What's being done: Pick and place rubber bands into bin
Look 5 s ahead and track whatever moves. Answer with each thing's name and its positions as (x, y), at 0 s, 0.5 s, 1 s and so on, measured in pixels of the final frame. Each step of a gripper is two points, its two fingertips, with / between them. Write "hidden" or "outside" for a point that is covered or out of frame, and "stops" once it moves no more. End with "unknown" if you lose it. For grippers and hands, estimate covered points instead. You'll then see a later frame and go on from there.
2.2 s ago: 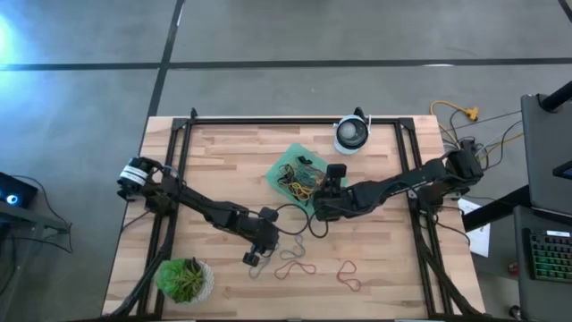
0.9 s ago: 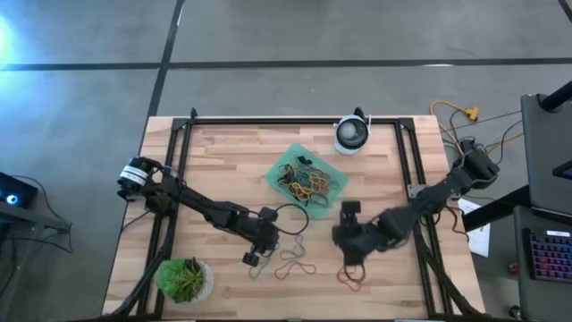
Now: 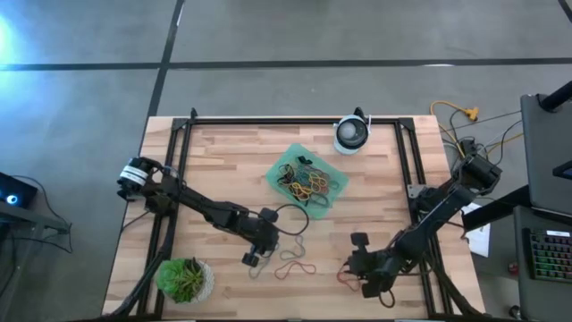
grey rubber band: (263, 262) (263, 262) (263, 262) (263, 262) (262, 262) (262, 262) hidden hidden hidden (294, 177) (294, 178)
robot's left gripper: (276, 244)/(274, 249) (276, 240)/(275, 245) (275, 239)/(275, 244) (270, 238)/(270, 242) (264, 239)/(264, 240) (267, 239)/(267, 239) (278, 223)/(278, 223) (292, 185)/(292, 185) (296, 159)/(296, 159) (296, 166)/(296, 169) (294, 165)/(295, 173)

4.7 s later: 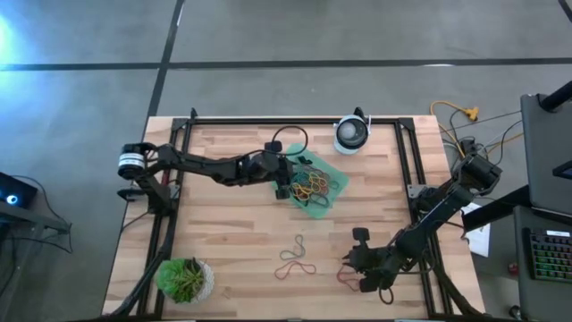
robot's left gripper: (297, 164)/(298, 170) (291, 168)/(292, 176) (298, 179)/(298, 188) (289, 232)/(285, 241) (291, 253)/(286, 261) (296, 252)/(292, 260) stops

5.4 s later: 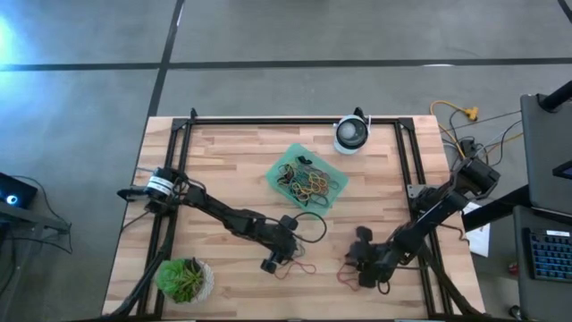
red rubber band: (349, 276) (347, 277) (346, 277) (343, 271) (344, 256) (343, 226) (334, 197) (326, 189) (322, 189) (318, 189) (317, 189)
robot's right gripper: (348, 262)/(348, 256) (349, 259)/(349, 259) (341, 263)/(341, 263) (334, 259)/(334, 259) (334, 243)/(334, 243) (335, 218)/(335, 218) (337, 174)/(337, 174) (327, 179)/(327, 179) (322, 180)/(322, 177) (327, 188)/(328, 181) (341, 220)/(341, 215)

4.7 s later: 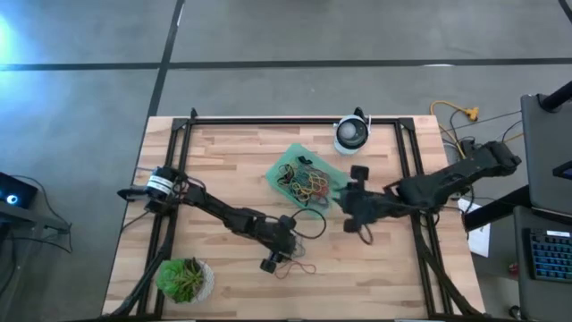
robot's left gripper: (294, 252)/(290, 260) (289, 253)/(287, 259) (287, 256)/(287, 256) (289, 249)/(289, 249) (290, 246)/(290, 246) (296, 251)/(294, 256) (297, 247)/(295, 254) (296, 249)/(294, 257) (294, 253)/(294, 253) (294, 246)/(294, 246) (295, 238)/(295, 238)
robot's right gripper: (332, 197)/(333, 191) (346, 233)/(346, 228) (350, 246)/(350, 242) (355, 255)/(355, 251) stops

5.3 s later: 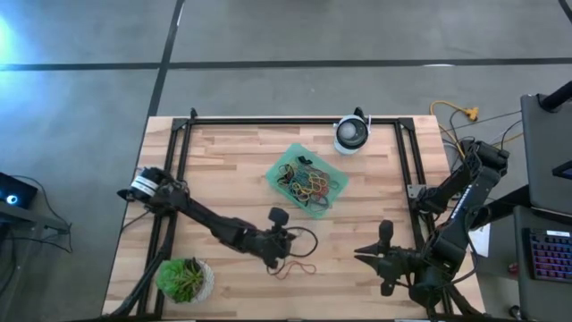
grey rubber band: (294, 239) (296, 222) (304, 189) (306, 181) stops
robot's left gripper: (295, 236)/(295, 236) (297, 217)/(297, 217) (300, 178)/(300, 178) (302, 171)/(302, 172) (302, 172)/(303, 178) (307, 212)/(306, 218) (304, 251)/(301, 258) (306, 256)/(303, 263) (302, 262)/(300, 268) (300, 263)/(298, 268) (297, 261)/(297, 261)

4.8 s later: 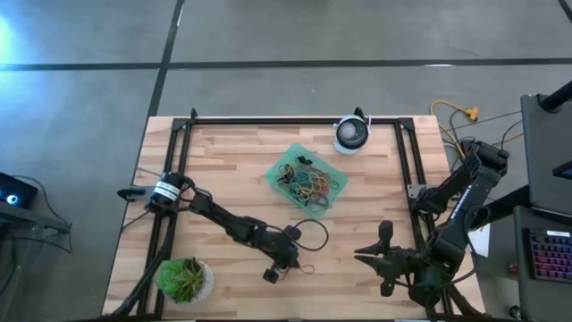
red rubber band: (295, 270) (293, 261) (293, 251) (294, 243) (302, 199) (307, 173) stops
robot's left gripper: (296, 264)/(296, 264) (296, 251)/(296, 251) (296, 242)/(296, 242) (296, 236)/(296, 236) (301, 188)/(301, 188) (303, 167)/(303, 167) (304, 167)/(305, 170) (308, 162)/(309, 170) (305, 159)/(305, 169) (285, 145)/(285, 154) (257, 149)/(257, 159)
robot's right gripper: (355, 255)/(355, 252) (355, 255)/(355, 252) (355, 255)/(355, 252) (355, 255)/(355, 252) (355, 255)/(355, 252) (355, 255)/(355, 252) (355, 255)/(355, 252) (355, 251)/(355, 248) (364, 191)/(366, 188) (368, 186)/(368, 183) (362, 182)/(361, 178)

